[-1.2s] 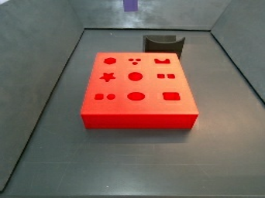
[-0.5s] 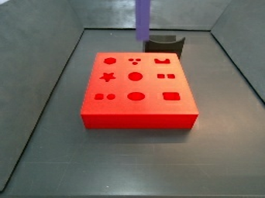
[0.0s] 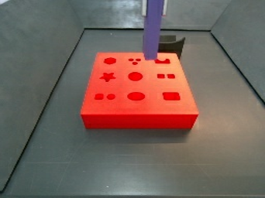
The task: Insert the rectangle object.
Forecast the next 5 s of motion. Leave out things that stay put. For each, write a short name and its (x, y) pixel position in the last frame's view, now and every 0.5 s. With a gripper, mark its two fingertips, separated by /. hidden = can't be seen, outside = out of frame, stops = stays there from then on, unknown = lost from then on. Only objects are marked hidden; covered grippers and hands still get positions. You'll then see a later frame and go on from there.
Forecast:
purple rectangular peg: (153, 26) (165, 29) (166, 31) (176, 40) (182, 41) (186, 46) (183, 56) (183, 62) (183, 69) (181, 72) (178, 74)
gripper: (164, 13)/(140, 14) (177, 19)/(152, 19) (179, 21)/(155, 19) (190, 31)/(165, 27) (195, 33)/(170, 28) (197, 44)/(178, 36) (190, 54)/(177, 44) (187, 60)/(181, 50) (193, 67)/(189, 56) (176, 73)/(174, 62) (180, 74)/(177, 63)

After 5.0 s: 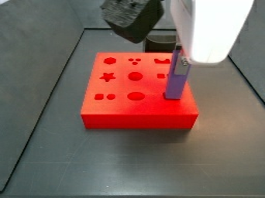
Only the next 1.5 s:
purple rectangular peg: (178, 74) (172, 81) (171, 87) (176, 93)
gripper: (180, 74)/(177, 63) (171, 81)/(170, 69) (173, 88)/(171, 76) (177, 95)/(175, 84)

